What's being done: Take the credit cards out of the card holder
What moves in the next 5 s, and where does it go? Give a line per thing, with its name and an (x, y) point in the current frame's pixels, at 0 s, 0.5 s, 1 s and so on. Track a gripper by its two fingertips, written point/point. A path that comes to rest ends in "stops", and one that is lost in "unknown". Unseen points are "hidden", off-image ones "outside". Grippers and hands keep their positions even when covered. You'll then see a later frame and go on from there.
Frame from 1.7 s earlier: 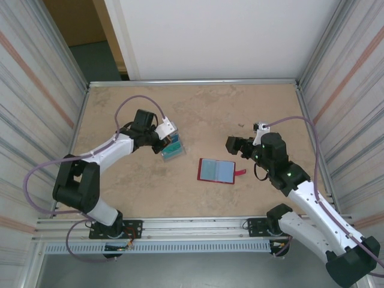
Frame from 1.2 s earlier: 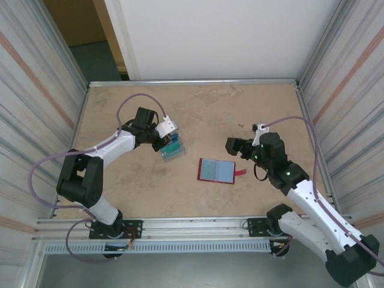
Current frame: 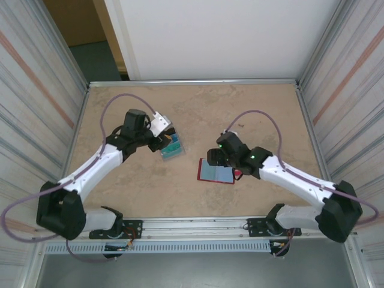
robot's left gripper: (162, 129)/(170, 137) (139, 126)/(160, 135) (123, 136)/(146, 137) (120, 139)/(143, 138) (121, 139)/(143, 138) (121, 139)/(143, 138) (121, 139)/(143, 138) (120, 139)/(143, 138) stops
robot's right gripper: (212, 154)/(229, 154) (201, 164)/(216, 161) (199, 166)/(213, 164) (201, 165)/(212, 163) (202, 165)/(211, 164) (201, 168)/(210, 167) (201, 169)/(209, 168) (203, 171)/(209, 171) (202, 174)/(206, 174) (207, 170)/(210, 169) (217, 164)/(221, 163)

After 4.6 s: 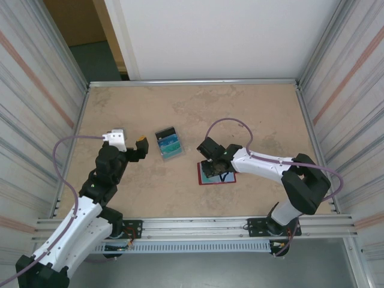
robot's left gripper: (120, 137)/(143, 137) (120, 136)/(143, 136) (121, 136)/(143, 136) (121, 136)/(143, 136) (121, 136)/(143, 136) (122, 136)/(145, 137) (143, 137)/(165, 143) (153, 138)/(176, 145) (162, 144)/(183, 153) (181, 160)/(199, 173) (182, 164)/(199, 176)
robot's right gripper: (208, 169)/(211, 168) (218, 164)/(223, 164) (210, 171)/(217, 170) (202, 175)/(211, 173) (203, 177)/(212, 174) (208, 174)/(211, 173) (206, 175)/(207, 174) (217, 173)/(221, 172) (226, 167)/(233, 167) (221, 165)/(227, 166) (213, 172)/(217, 173)

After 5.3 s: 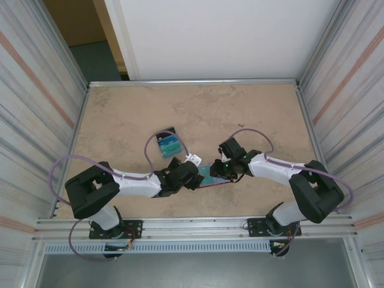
teal credit card: (205, 175) (205, 175) (205, 175) (205, 175) (205, 175) (205, 175) (206, 174) (209, 174) stops
robot's left gripper: (183, 162)/(200, 174) (182, 162)/(199, 174) (182, 162)/(199, 174) (182, 162)/(199, 174) (182, 162)/(199, 174) (182, 161)/(199, 174) (182, 161)/(199, 174) (182, 161)/(199, 174) (185, 160)/(201, 174) (193, 158)/(208, 172) (193, 158)/(209, 173)

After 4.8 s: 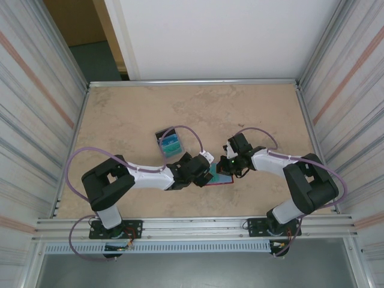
teal credit card: (212, 173) (213, 173) (216, 171) (213, 171) (213, 170) (216, 169) (220, 166) (216, 160) (202, 158) (198, 162) (194, 161)
robot's left gripper: (193, 158)/(209, 173) (193, 158)/(208, 173) (193, 159)/(208, 173) (193, 158)/(208, 173) (193, 158)/(208, 173) (192, 159)/(208, 173) (191, 155)/(208, 169) (177, 143)/(197, 154) (180, 143)/(191, 157) (191, 155)/(193, 164) (195, 162)/(196, 165)
robot's right gripper: (218, 170)/(218, 170) (219, 170)/(219, 170) (221, 170)/(222, 170) (217, 168)/(219, 169) (214, 168)/(216, 169) (218, 167)/(218, 167) (223, 164)/(223, 164) (218, 159)/(218, 159) (205, 156)/(205, 156) (199, 161)/(199, 161) (200, 165)/(200, 165)

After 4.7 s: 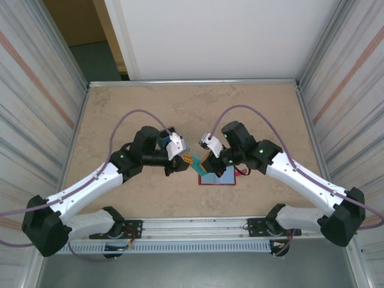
teal credit card: (199, 165) (191, 158) (183, 151) (176, 145) (175, 143) (175, 142) (183, 152) (188, 159) (190, 161) (187, 156) (178, 142)
robot's left gripper: (193, 159)/(194, 163) (197, 166)/(197, 166) (191, 161)/(191, 161) (172, 145)/(172, 145) (171, 143)/(171, 143) (170, 142)/(171, 142) (165, 132)/(179, 146) (183, 147)/(187, 156) (190, 157)/(191, 159) (190, 156)/(190, 156) (179, 138)/(179, 139)
robot's right gripper: (200, 164)/(200, 164) (200, 166)/(200, 166) (204, 156)/(209, 149) (200, 143)/(208, 140) (180, 138)/(182, 135) (182, 137)/(182, 137) (189, 146)/(189, 146) (194, 154)/(194, 154) (195, 155)/(195, 155) (199, 155)/(204, 148) (210, 149)/(226, 138)

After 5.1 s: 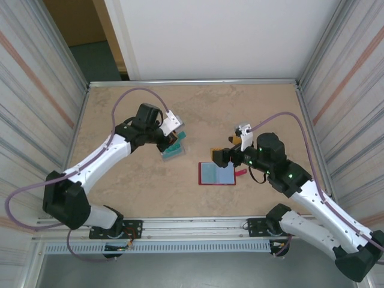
teal credit card: (175, 140) (173, 139) (172, 142) (171, 145) stops
robot's left gripper: (177, 138)/(177, 138) (174, 136)/(174, 136) (174, 139)/(174, 139) (173, 144)/(173, 144) (173, 144)/(173, 144) (172, 139)/(174, 143) (159, 133)/(170, 144) (140, 135)/(161, 140) stops
robot's right gripper: (212, 148)/(229, 138) (221, 143)/(241, 138) (223, 142)/(243, 140) (224, 142)/(244, 140) (224, 142)/(244, 141) (223, 146)/(243, 145) (213, 162)/(227, 161) (201, 171)/(213, 169) (200, 173)/(211, 171) stops

